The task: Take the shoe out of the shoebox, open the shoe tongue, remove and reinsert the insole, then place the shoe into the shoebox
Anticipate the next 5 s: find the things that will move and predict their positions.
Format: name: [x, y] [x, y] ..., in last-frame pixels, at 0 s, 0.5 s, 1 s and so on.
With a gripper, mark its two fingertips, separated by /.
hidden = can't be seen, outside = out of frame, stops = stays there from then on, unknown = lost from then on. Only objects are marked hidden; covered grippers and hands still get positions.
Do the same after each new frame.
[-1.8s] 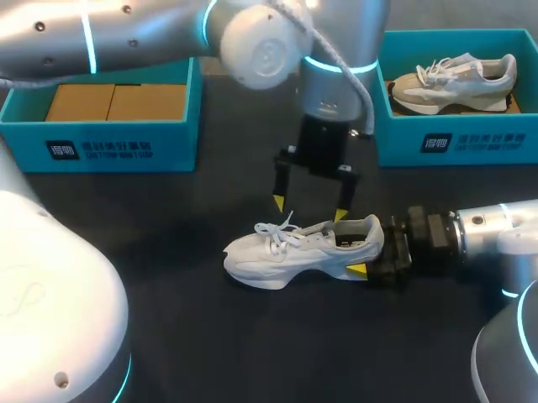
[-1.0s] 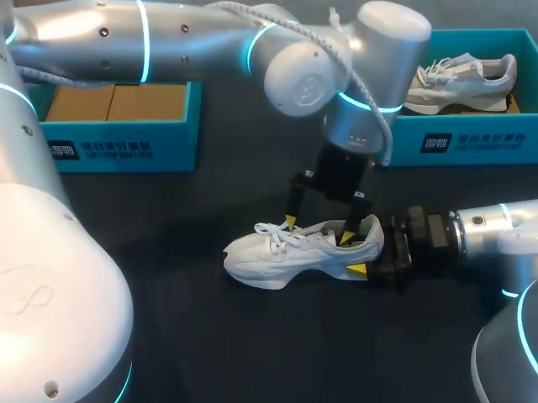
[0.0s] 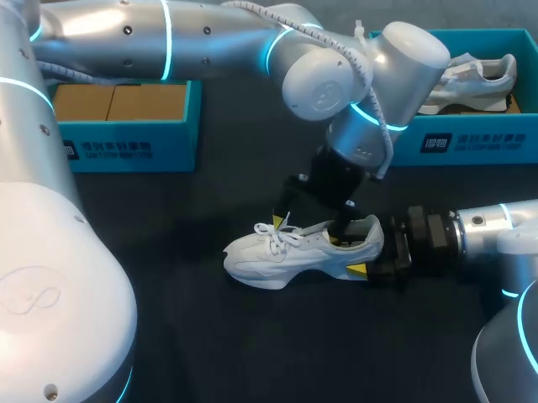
robot's left gripper: [278, 227]/[318, 241] [271, 220]/[313, 233] [269, 220]/[313, 230] [280, 220]/[302, 224] [290, 225]/[301, 227] [290, 216]/[301, 218] [289, 215]/[301, 218] [297, 216]/[299, 217] [284, 219]/[286, 219] [256, 228]/[258, 228] [242, 235]/[244, 235]

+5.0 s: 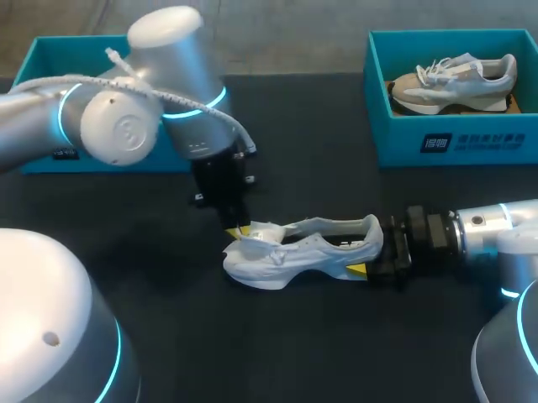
robot's left gripper: [242, 235]/[244, 235] [236, 244]/[240, 243] [227, 219]/[261, 216] [246, 201]/[261, 205] [266, 188]/[266, 189] [280, 201]/[280, 201] [298, 207]/[298, 207] [318, 222]/[318, 222] [320, 227]/[320, 227] [318, 232]/[318, 233] [314, 246]/[314, 247]

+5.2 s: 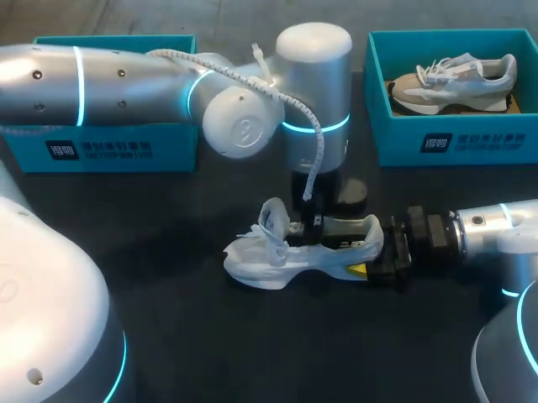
blue and black insole: [308, 254] [308, 254] [308, 254] [308, 254] [308, 253] [308, 253] [308, 252] [307, 247] [306, 245] stops
robot's left gripper: [314, 251]/[314, 252] [315, 262]/[315, 263] [316, 263]/[316, 263] [320, 249]/[318, 264] [321, 245]/[319, 259] [321, 242]/[320, 246] [323, 238]/[323, 241] [318, 233]/[318, 236] [319, 231]/[318, 234] [317, 226]/[316, 229] [317, 224]/[316, 226]

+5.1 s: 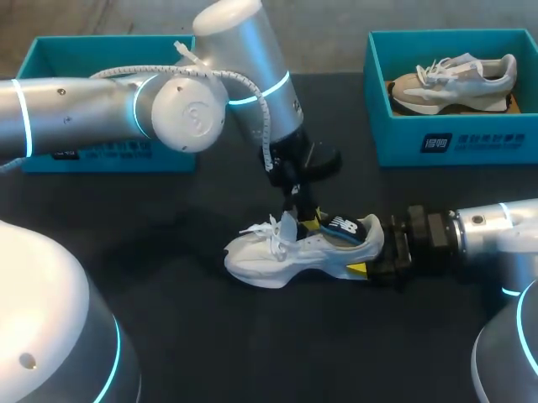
robot's left gripper: [316, 224]/[315, 227] [322, 214]/[317, 231] [328, 218]/[322, 238] [330, 220]/[324, 244] [335, 219]/[329, 241] [340, 217]/[334, 239] [342, 218]/[336, 238] [346, 216]/[341, 236] [346, 215]/[343, 230] [342, 216]/[339, 230] [344, 221]/[344, 224]

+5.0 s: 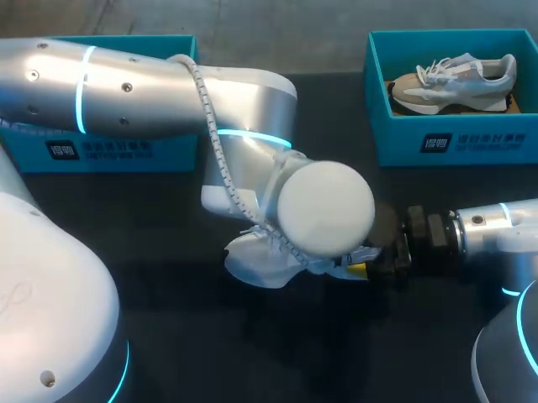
blue and black insole: hidden [313, 238] [318, 235] [330, 231] [347, 225] [364, 215] [381, 207] [382, 199] [393, 185] [397, 157] [401, 130]
robot's left gripper: [344, 221]/[344, 224] [343, 213]/[343, 216] [354, 217]/[354, 220] [366, 216]/[366, 218] [383, 212]/[384, 214] [411, 201]/[412, 203] [424, 191]/[424, 193] [428, 182]/[428, 184] [444, 164]/[444, 166] [458, 114]/[457, 116] [442, 78]/[442, 80]

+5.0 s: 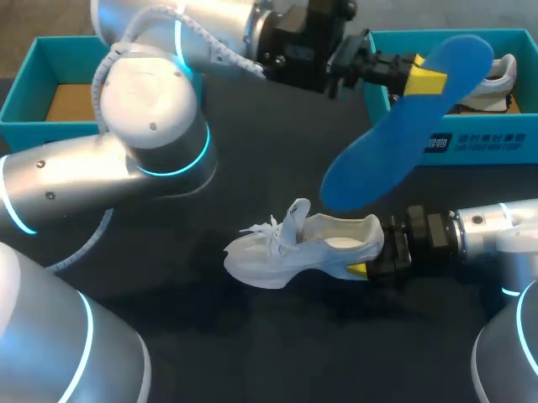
blue and black insole: [401, 130] [384, 132] [397, 139] [404, 147] [396, 137] [385, 110] [379, 105] [376, 107] [369, 107] [362, 113] [354, 118]
robot's left gripper: [442, 78]/[442, 80] [422, 82]/[421, 84] [433, 83]/[432, 84] [437, 78]/[436, 78] [430, 70]/[430, 71] [423, 32]/[423, 32] [426, 38]/[426, 37] [421, 43]/[420, 42] [408, 31]/[407, 30] [407, 37]/[407, 37] [397, 49]/[397, 49]

